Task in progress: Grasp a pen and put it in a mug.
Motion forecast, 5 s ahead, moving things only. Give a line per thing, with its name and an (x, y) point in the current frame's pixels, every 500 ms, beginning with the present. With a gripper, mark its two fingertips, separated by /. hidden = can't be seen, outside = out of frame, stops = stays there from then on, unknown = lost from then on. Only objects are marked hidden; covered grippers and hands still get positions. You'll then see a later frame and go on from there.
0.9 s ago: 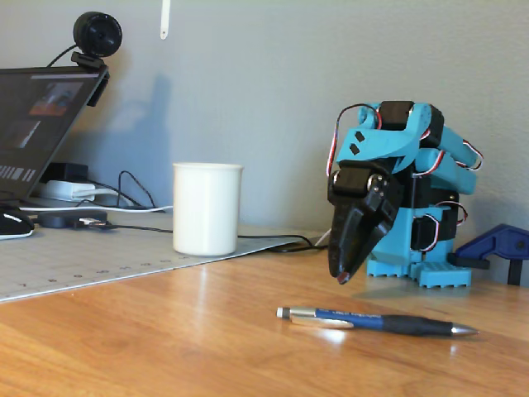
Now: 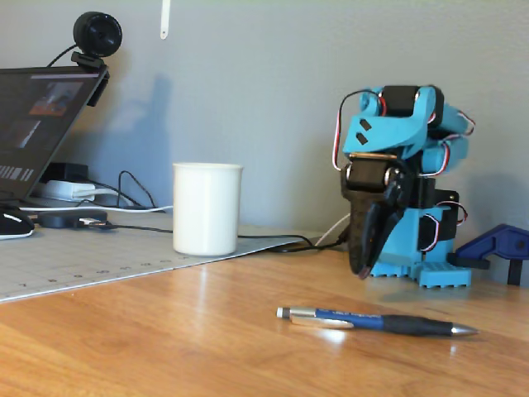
blue and black pen: (378, 323) (378, 323) (378, 323) (379, 323) (388, 313) (379, 292) (325, 217) (241, 107) (193, 53) (197, 83) (201, 130)
gripper: (359, 280)/(357, 278) (374, 267)/(364, 268) (367, 297)/(349, 313) (369, 311)/(352, 331) (370, 309)/(369, 311) (364, 290)/(363, 290) (297, 238)/(298, 236) (196, 97)/(198, 99) outside/(197, 0) (197, 69)/(196, 69) (197, 126)/(196, 127)

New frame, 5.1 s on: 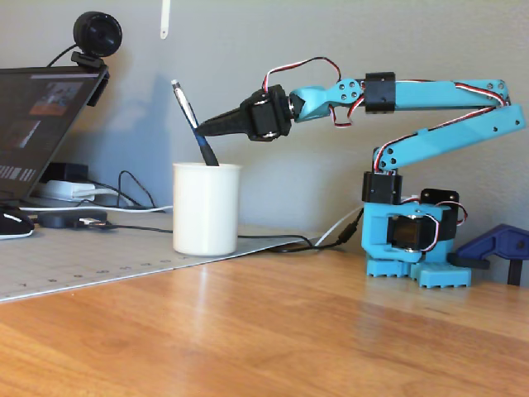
blue and black pen: (202, 141) (211, 191) (212, 193) stops
gripper: (197, 127)/(197, 128) (201, 104)/(196, 108) (198, 58)/(198, 58) (216, 54)/(216, 54) (262, 153)/(262, 153) (276, 127)/(276, 127) (288, 123)/(288, 123) (323, 159)/(323, 159) (349, 273)/(349, 273) (357, 284)/(357, 284) (360, 285)/(360, 285)

